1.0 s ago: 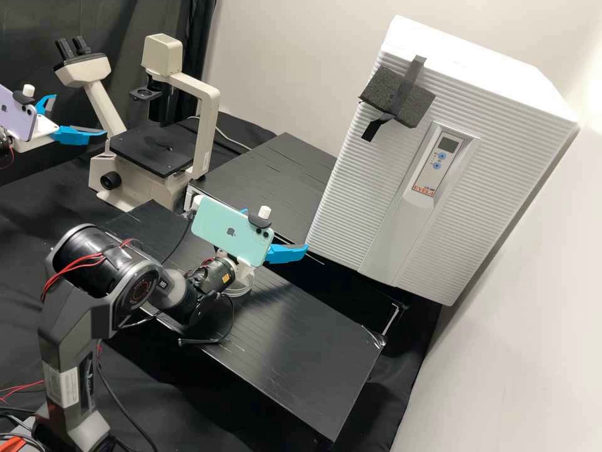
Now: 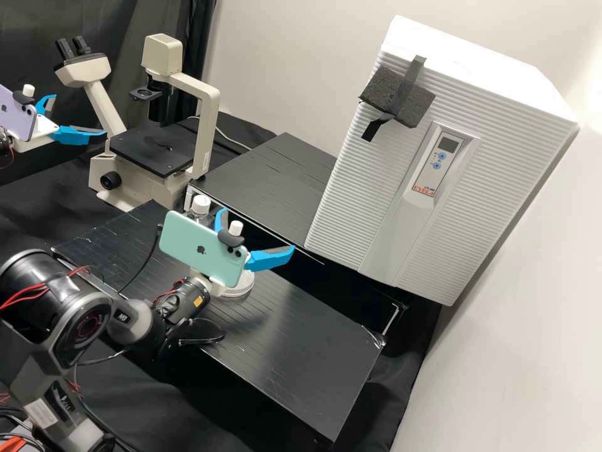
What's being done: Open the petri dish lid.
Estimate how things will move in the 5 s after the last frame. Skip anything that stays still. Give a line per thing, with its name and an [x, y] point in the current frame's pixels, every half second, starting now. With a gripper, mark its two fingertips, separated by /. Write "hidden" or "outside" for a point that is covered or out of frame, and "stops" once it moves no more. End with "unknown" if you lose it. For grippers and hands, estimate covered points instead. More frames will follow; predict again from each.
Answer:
robot's right gripper: [290, 253]/[223, 215] [265, 273]/[194, 238] [255, 269]/[181, 237] [258, 278]/[188, 243] [261, 282]/[192, 247] [265, 283]/[197, 246] [270, 290]/[203, 250] [265, 285]/[212, 254] stops

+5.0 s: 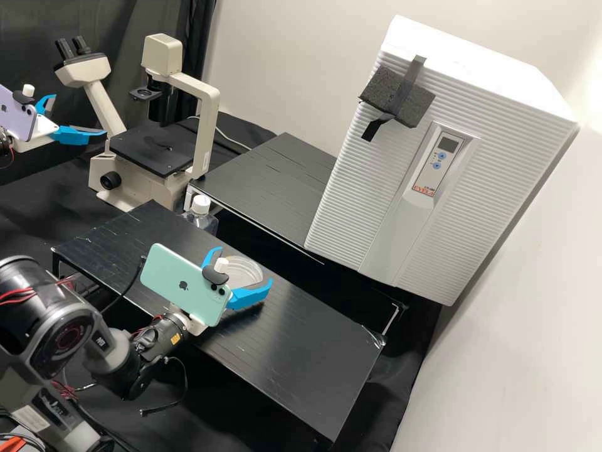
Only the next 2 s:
clear petri dish lid: [239, 273] [285, 313] [297, 324] [290, 320] [287, 321]
robot's right gripper: [269, 287]/[216, 252] [303, 322]/[260, 273] [318, 349]/[281, 294] [314, 346]/[268, 287] [313, 342]/[261, 282]

